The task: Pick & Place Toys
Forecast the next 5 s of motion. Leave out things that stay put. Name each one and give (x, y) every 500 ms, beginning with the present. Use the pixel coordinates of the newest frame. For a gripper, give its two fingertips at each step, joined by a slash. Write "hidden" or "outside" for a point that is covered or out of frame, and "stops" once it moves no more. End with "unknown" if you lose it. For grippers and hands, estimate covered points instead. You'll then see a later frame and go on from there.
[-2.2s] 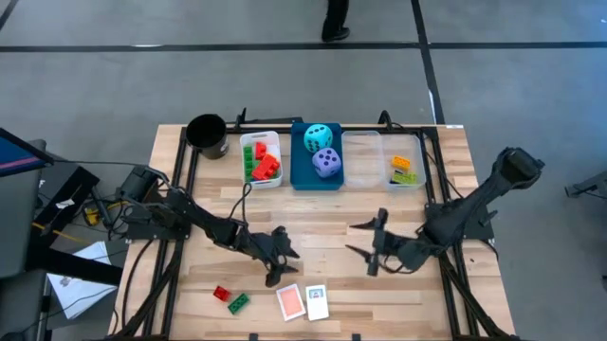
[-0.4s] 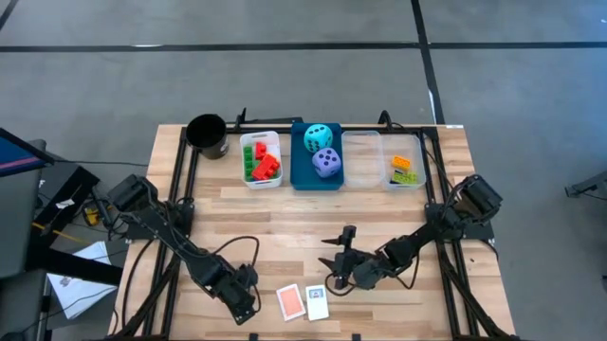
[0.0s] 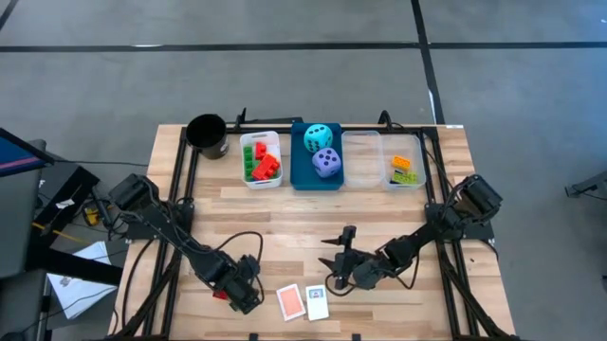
green toy brick: hidden hidden hidden (237, 303) hidden (279, 224) (287, 224) (299, 224) (306, 224) (307, 221) (306, 218)
robot's left gripper: (241, 284)/(248, 295) (239, 292)/(246, 302) (235, 297)/(243, 307) (235, 296)/(240, 302) (272, 251)/(275, 259) (287, 218)/(290, 227) (288, 209)/(288, 219) (304, 214)/(304, 224) (308, 217)/(307, 227) (309, 218)/(309, 227) (308, 208)/(310, 221)
robot's right gripper: (319, 257)/(321, 241) (319, 258)/(321, 241) (319, 257)/(322, 240) (319, 256)/(322, 240) (318, 256)/(321, 240) (312, 245)/(320, 229) (304, 236)/(314, 220) (304, 236)/(314, 220) (303, 229)/(314, 213) (303, 229)/(313, 214) (308, 223)/(312, 217)

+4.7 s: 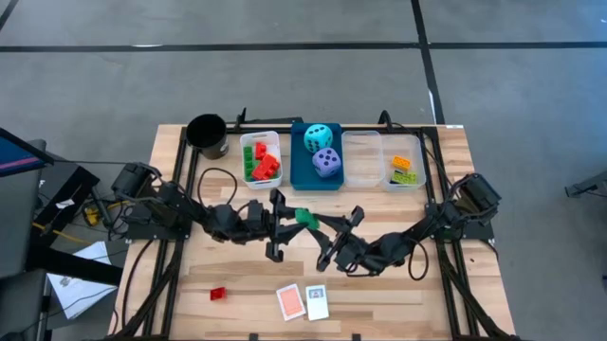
green toy brick: (306, 219) (306, 217) (319, 196) (347, 166) (388, 141) (401, 145) (397, 152) (393, 159) (393, 155) stops
robot's left gripper: (309, 215)/(309, 225) (305, 197)/(308, 219) (285, 182)/(292, 209) (283, 192)/(290, 215) (283, 192)/(290, 215) (283, 193)/(290, 216) (283, 196)/(290, 218) (283, 196)/(290, 218) (283, 196)/(290, 218) (285, 207)/(288, 230) (271, 247)/(271, 270)
robot's right gripper: (305, 226)/(312, 216) (308, 223)/(313, 216) (317, 211)/(322, 205) (340, 171)/(346, 167) (395, 142)/(402, 140) (397, 149)/(404, 148) (399, 147)/(405, 146) (400, 144)/(410, 143) (395, 149)/(406, 146) (352, 233)/(351, 222) (339, 248)/(338, 238)

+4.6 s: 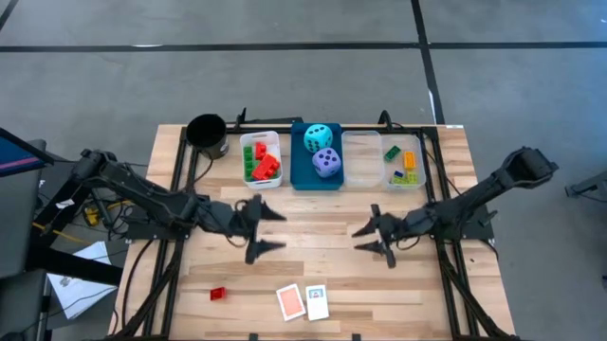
red toy brick: (218, 294) (218, 294) (218, 294) (217, 295) (215, 298) (212, 301) (211, 303) (211, 303) hidden hidden hidden
robot's left gripper: (287, 219)/(287, 244) (263, 248)/(265, 270) (230, 265)/(237, 284) (207, 274)/(215, 293) (233, 258)/(242, 277) (286, 243)/(287, 265) (282, 260)/(278, 287) (250, 263)/(251, 287) (229, 279)/(233, 302) (216, 291)/(221, 313) (213, 293)/(219, 315)
robot's right gripper: (354, 245)/(351, 235) (334, 250)/(333, 240) (315, 261)/(314, 251) stops

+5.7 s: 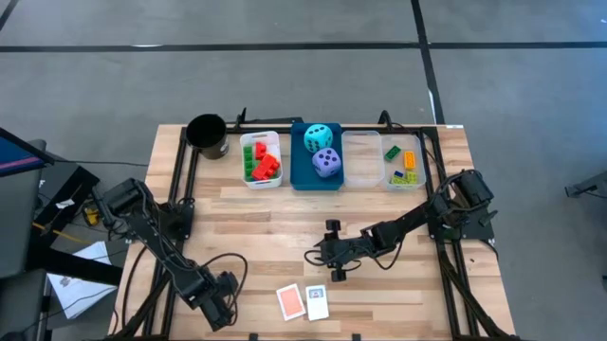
red toy brick: hidden hidden hidden (262, 225) (279, 211) (292, 222) (302, 231) stops
robot's left gripper: (210, 295)/(218, 315) (209, 304)/(213, 314) (226, 289)/(230, 296) (262, 215)/(267, 223) (284, 210)/(287, 218) (296, 218)/(297, 226) (309, 227)/(309, 236) stops
robot's right gripper: (314, 257)/(314, 247) (314, 257)/(314, 247) (314, 256)/(313, 246) (301, 225)/(304, 215) (300, 229)/(303, 219) (308, 233)/(313, 223) (305, 234)/(315, 216) (302, 234)/(314, 215) (302, 235)/(313, 216) (305, 237)/(311, 226) (306, 236)/(311, 227)

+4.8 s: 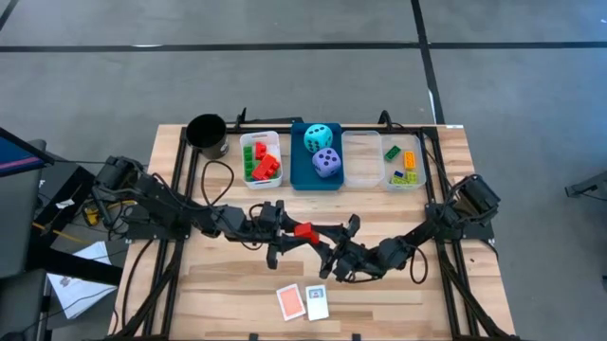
red toy brick: (306, 233) (306, 234) (306, 235) (306, 238) (305, 240) (305, 240) (308, 242) (326, 207) (350, 174) (396, 148) (406, 145)
robot's left gripper: (312, 228)/(312, 236) (312, 228)/(312, 237) (312, 230)/(312, 239) (312, 231)/(312, 239) (312, 232)/(312, 240) (312, 232)/(312, 240) (308, 224)/(307, 238) (289, 216)/(289, 232) (286, 219)/(287, 235) stops
robot's right gripper: (305, 239)/(310, 229) (306, 235)/(311, 227) (302, 239)/(311, 223) (300, 246)/(306, 230) (298, 250)/(303, 235) (300, 242)/(304, 233) (301, 240)/(305, 230) (309, 217)/(314, 209) (346, 169)/(355, 162) (390, 145)/(402, 142) (402, 141)/(414, 139)

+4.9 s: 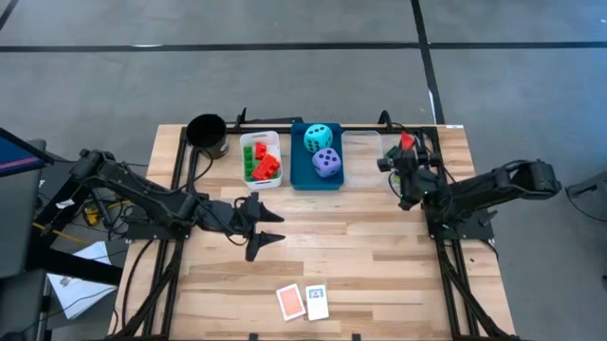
red toy brick: (407, 142) (404, 156) (401, 161) stops
robot's left gripper: (285, 220)/(286, 236) (284, 223)/(285, 239) (284, 222)/(285, 238) (295, 243)/(292, 260) (294, 261)/(288, 278) (286, 278)/(275, 291) (287, 274)/(270, 289) (290, 279)/(271, 291) (291, 286)/(270, 298) (296, 289)/(276, 301) (298, 290)/(278, 302)
robot's right gripper: (401, 139)/(413, 138) (401, 144)/(417, 142) (376, 158)/(395, 152) (357, 256)/(353, 238) (357, 268)/(351, 245) (350, 253)/(346, 232) (343, 231)/(344, 212) (342, 227)/(344, 209) stops

